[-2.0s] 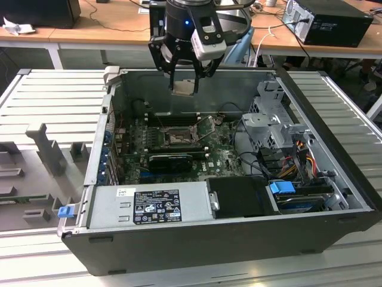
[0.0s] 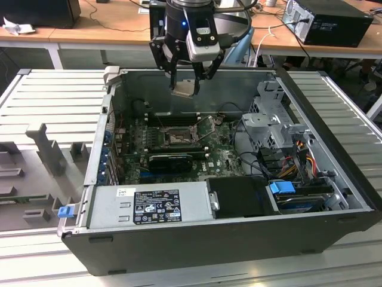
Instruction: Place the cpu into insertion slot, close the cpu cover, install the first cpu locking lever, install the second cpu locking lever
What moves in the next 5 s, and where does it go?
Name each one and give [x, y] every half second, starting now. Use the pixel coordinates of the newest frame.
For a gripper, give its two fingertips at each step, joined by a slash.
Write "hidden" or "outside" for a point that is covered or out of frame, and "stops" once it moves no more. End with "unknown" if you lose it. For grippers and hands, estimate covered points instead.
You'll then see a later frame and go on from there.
gripper: [194, 99]/[174, 94] [194, 99]/[174, 94] [194, 99]/[175, 94] [194, 100]/[175, 94] [194, 100]/[176, 94] [195, 101]/[177, 94] [195, 102]/[178, 94] [195, 103]/[179, 95] stops

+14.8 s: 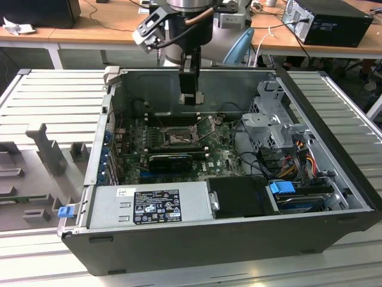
silver square CPU: [192, 98] [192, 99] [191, 100] [191, 101] [191, 104] [190, 107] [190, 109] [189, 110] [189, 111] stops
gripper: [190, 111]/[192, 99] [189, 112]/[192, 99] [189, 112]/[193, 100] [189, 115]/[192, 102] [189, 117]/[191, 104] [189, 121]/[190, 108] [189, 122]/[189, 110] [188, 123]/[189, 111] [188, 125]/[189, 112] [188, 126]/[189, 113] [188, 128]/[188, 115]

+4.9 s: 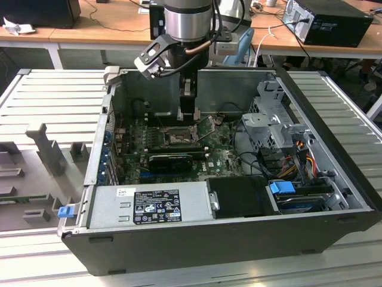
silver square CPU: [189, 114] [188, 116] [188, 118] [187, 120] [187, 122] [186, 124] [186, 126] [185, 127] [184, 129] [183, 130] [181, 131]
gripper: [188, 127]/[188, 114] [187, 130]/[188, 117] [187, 132]/[187, 119] [187, 133]/[186, 120] [186, 136]/[185, 123] [186, 138]/[185, 125] [185, 140]/[184, 127] [185, 141]/[183, 128] [185, 142]/[182, 129] [182, 143]/[180, 131] [180, 144]/[178, 132]

